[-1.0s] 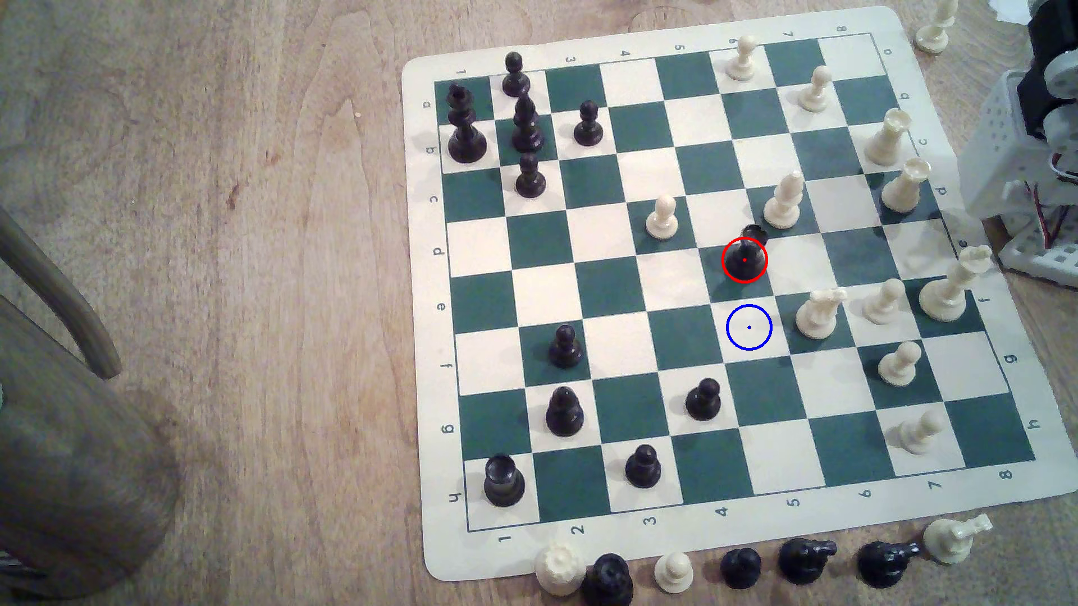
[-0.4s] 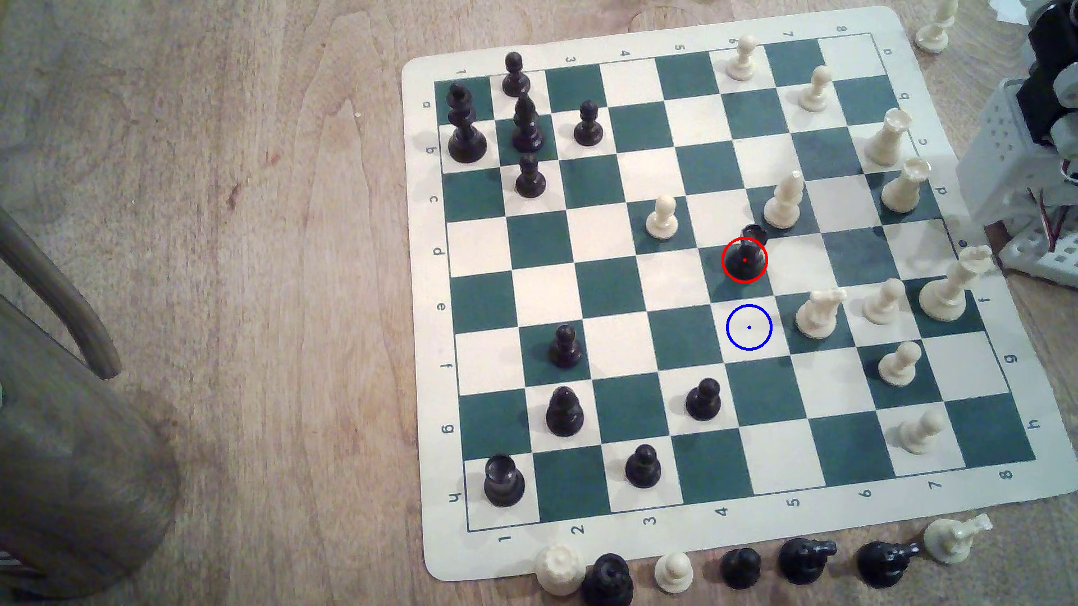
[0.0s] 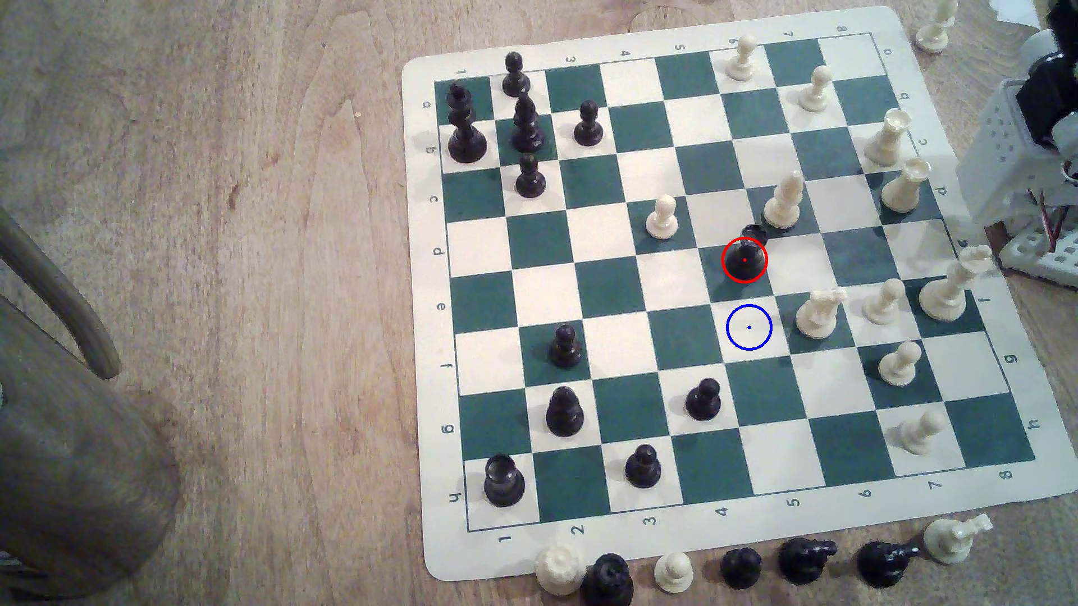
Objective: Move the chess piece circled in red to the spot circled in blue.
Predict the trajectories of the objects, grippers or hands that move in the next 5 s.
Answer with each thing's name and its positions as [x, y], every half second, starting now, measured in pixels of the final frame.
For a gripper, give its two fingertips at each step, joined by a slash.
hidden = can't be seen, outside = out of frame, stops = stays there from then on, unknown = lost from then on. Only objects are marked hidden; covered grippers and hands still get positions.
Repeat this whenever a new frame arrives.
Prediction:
gripper: outside outside outside [773, 47]/[773, 47] [766, 162]/[768, 179] [774, 200]/[779, 229] [777, 226]/[781, 258] [769, 239]/[773, 270] [750, 240]/[753, 271] [742, 240]/[744, 270] [737, 242]/[738, 271]

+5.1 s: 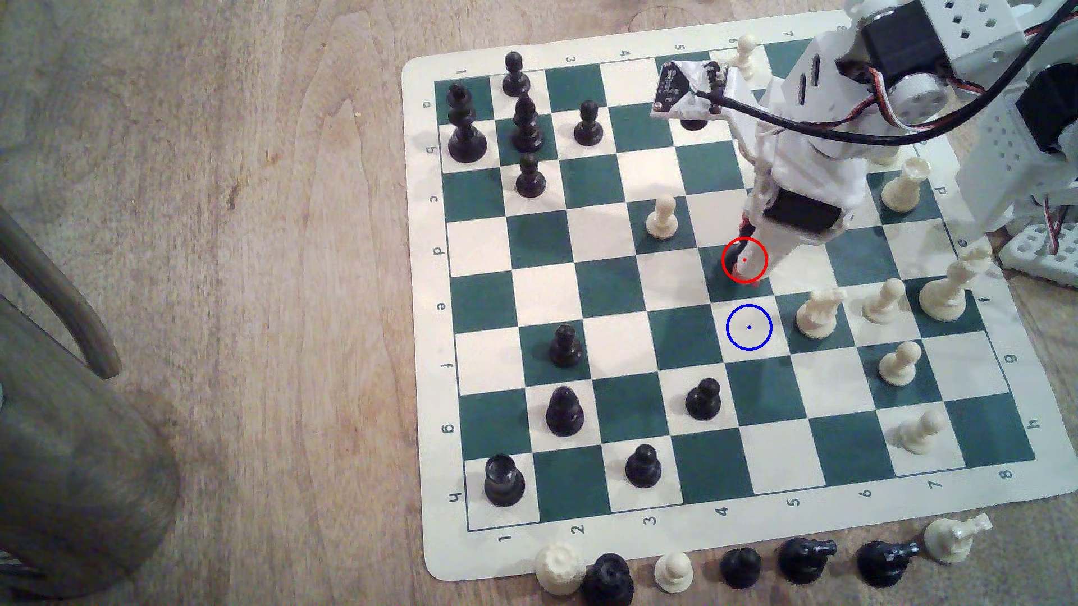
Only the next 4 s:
black rook: [748, 253] [743, 241] [747, 248] [759, 290] [753, 311] [760, 316] stops
gripper: [737, 242]/[738, 269] [738, 242]/[739, 250] [737, 238]/[738, 247] [753, 287]/[755, 297] [745, 305]/[748, 314] [753, 313]/[756, 322] [751, 315]/[754, 324] [743, 319]/[746, 329] [738, 313]/[751, 359]

